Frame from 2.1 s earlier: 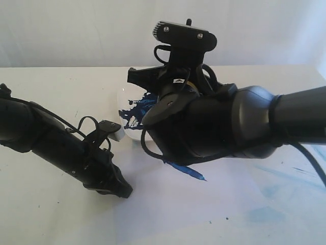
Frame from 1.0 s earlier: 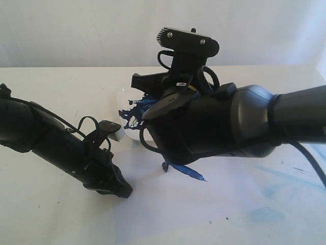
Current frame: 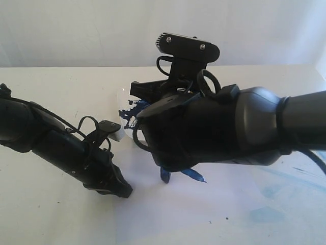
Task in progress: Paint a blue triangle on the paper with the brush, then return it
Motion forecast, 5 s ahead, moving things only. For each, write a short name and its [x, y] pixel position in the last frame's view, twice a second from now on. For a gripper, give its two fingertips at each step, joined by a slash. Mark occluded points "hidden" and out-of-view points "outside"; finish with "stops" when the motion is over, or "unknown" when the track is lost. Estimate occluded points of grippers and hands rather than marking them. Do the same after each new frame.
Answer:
black paintbrush: [179, 111] [174, 115] [170, 120] hidden hidden hidden [207, 66] [206, 71] [198, 74] [199, 71] [195, 75]
robot's right gripper: [180, 87]/[185, 88] [174, 89]/[180, 90] [167, 93]/[173, 94] [163, 94]/[170, 94] [164, 88]/[171, 89] [183, 34]/[191, 34] [203, 5]/[210, 4] [183, 36]/[188, 34] [173, 46]/[175, 45] [167, 48]/[169, 45] [172, 59]/[173, 56]

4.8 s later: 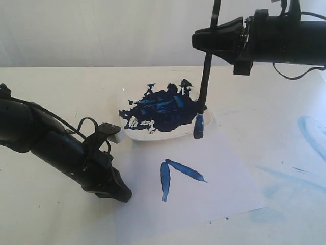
black paintbrush: [208, 64] [177, 92] [151, 115] [149, 119] [146, 124] [144, 127] [143, 124] [154, 122] [172, 117] [185, 110] [190, 106]
robot's right gripper: [188, 42]/[190, 40] [135, 83]/[136, 79] [126, 109]/[127, 105] [118, 121]/[119, 117] [118, 122]/[119, 117] [118, 120]/[118, 116] [117, 118]/[118, 113] [120, 122]/[121, 118] [149, 106]/[150, 103] [167, 97]/[168, 94] [168, 97]/[169, 94]

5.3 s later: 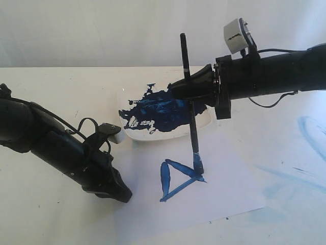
black paintbrush: [191, 104] [189, 78] [160, 92] [156, 107] [153, 115] [150, 122] [150, 127] [155, 126] [160, 125] [171, 119] [184, 111]
robot's right gripper: [169, 94]/[170, 91] [168, 67]/[169, 64] [136, 84]/[137, 80] [132, 97]/[133, 94] [123, 109]/[124, 105] [124, 117]/[125, 113] [125, 121]/[126, 117] [132, 118]/[133, 114] [135, 116]/[136, 112] [153, 106]/[154, 103] [166, 99]/[168, 96]

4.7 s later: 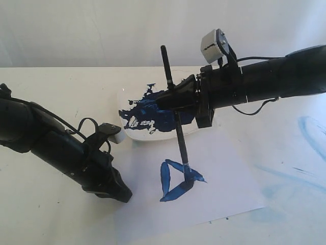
black paintbrush: [177, 116] [189, 108] [202, 80] [216, 53] [219, 46] [206, 68] [195, 83] [187, 87] [188, 89] [188, 92] [188, 94]
robot's right gripper: [154, 105]/[155, 102] [167, 96]/[168, 93] [201, 23]/[205, 23] outside [241, 5]/[242, 9] [231, 43]/[232, 47] [214, 65]/[215, 68] [199, 74]/[200, 77] [199, 77]/[200, 81] [199, 77]/[200, 81] [196, 70]/[201, 87]

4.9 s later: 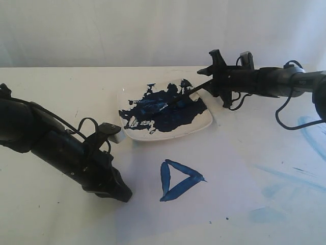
robot's left gripper: [131, 181]/[132, 181] [131, 181]/[132, 181] [131, 181]/[132, 181] [131, 181]/[132, 181] [130, 156]/[131, 157] [61, 67]/[63, 68] outside outside outside stops
robot's right gripper: [197, 71]/[201, 86] [200, 68]/[206, 86] [203, 70]/[208, 89] [224, 55]/[230, 66] [260, 13]/[260, 13] outside outside outside stops

